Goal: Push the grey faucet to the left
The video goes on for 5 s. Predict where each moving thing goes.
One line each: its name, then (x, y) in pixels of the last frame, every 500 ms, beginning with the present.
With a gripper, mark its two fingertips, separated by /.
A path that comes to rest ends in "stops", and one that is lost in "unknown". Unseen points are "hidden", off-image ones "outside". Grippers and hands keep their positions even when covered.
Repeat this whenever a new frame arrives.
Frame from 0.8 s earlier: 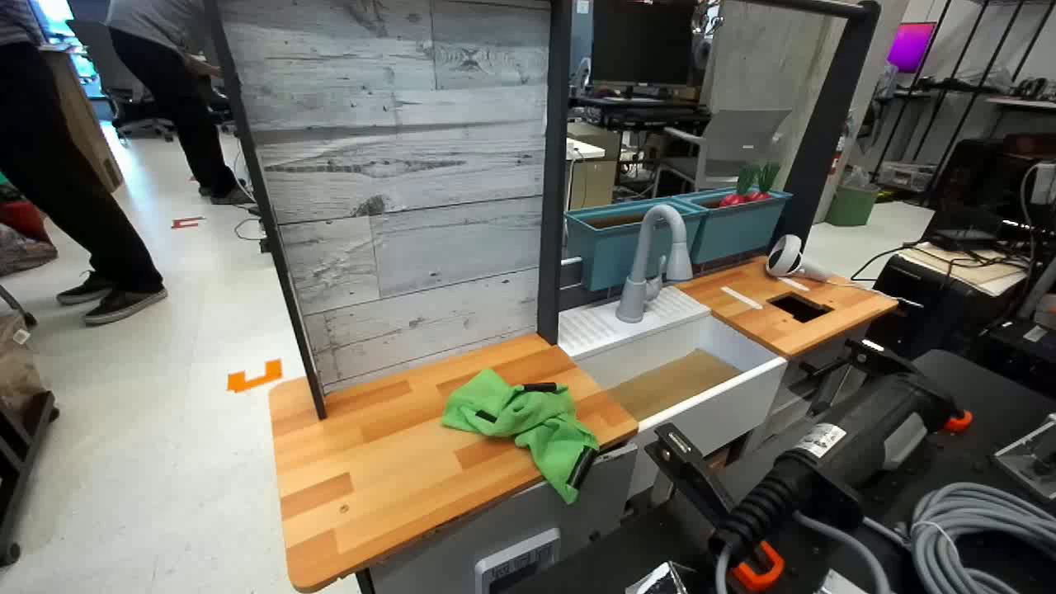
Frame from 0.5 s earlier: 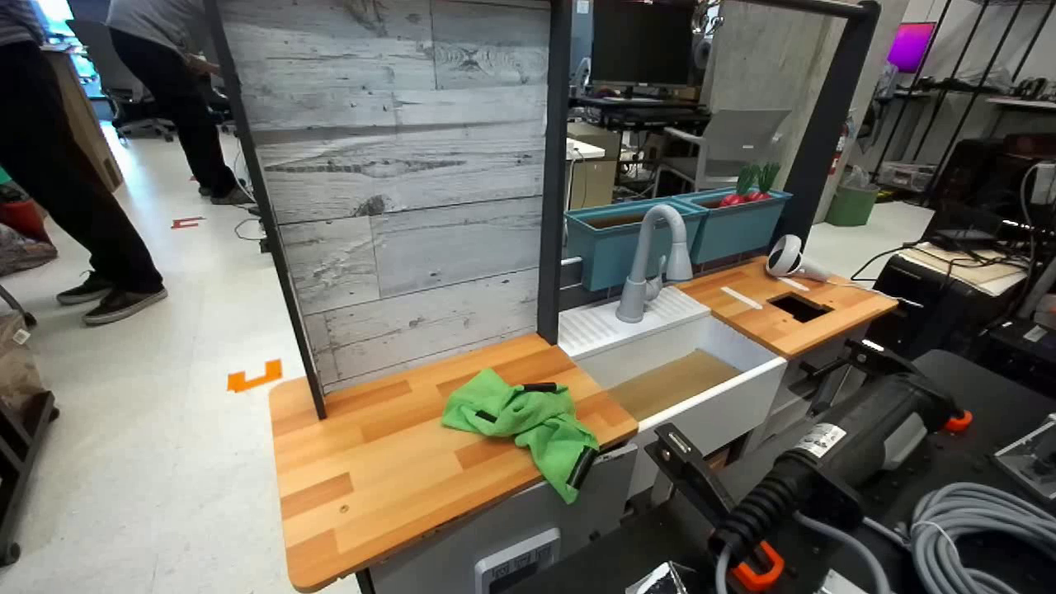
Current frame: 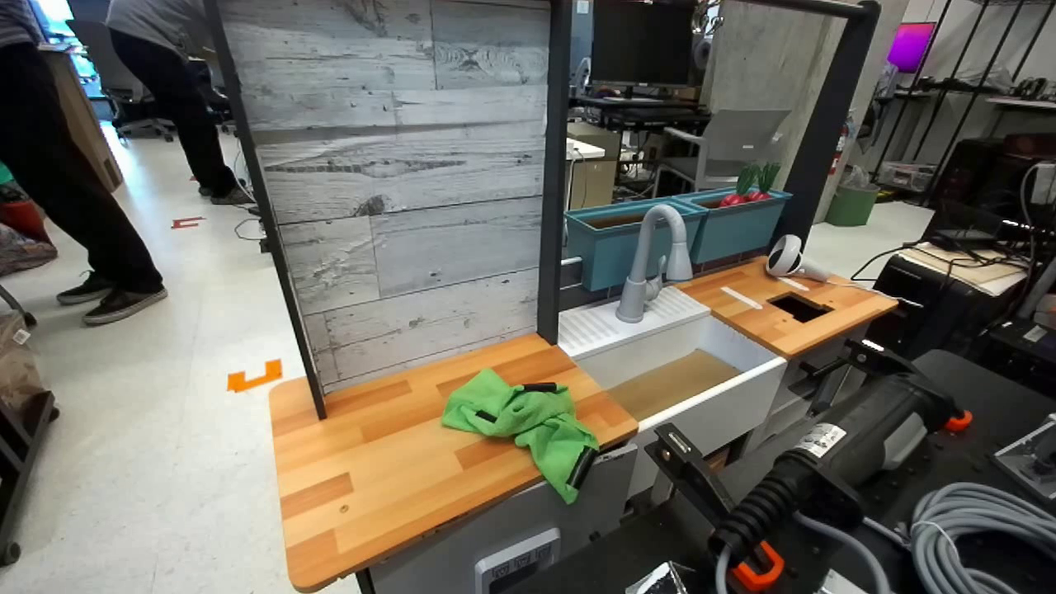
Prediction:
gripper: outside outside outside (891, 142)/(810, 154) (928, 197)/(851, 211) (925, 203)/(848, 217) (924, 203)/(848, 217) (923, 204)/(848, 217) (843, 137)/(773, 144) (748, 158)/(687, 155) (714, 218)/(658, 217)

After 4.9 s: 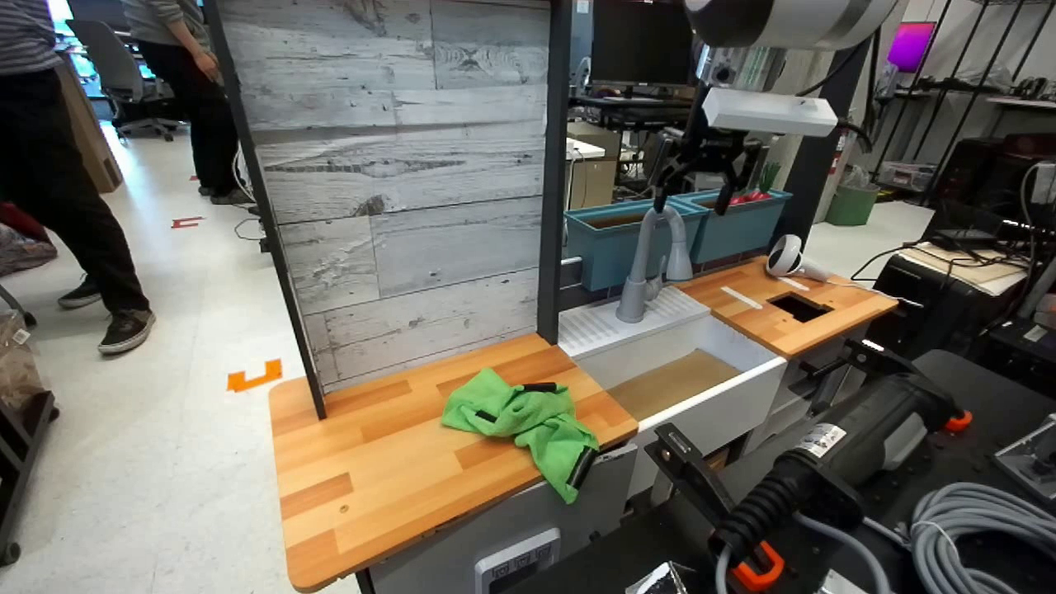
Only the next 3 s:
grey faucet: (655, 262) (654, 262) (652, 262) (644, 263) (633, 262) (625, 259) (624, 259)
gripper: (717, 214)/(660, 212) (690, 239)/(651, 239) (681, 245)/(670, 245) (665, 247)/(654, 246) (639, 243)/(628, 240) (618, 237)/(607, 232) (617, 233)/(586, 219)

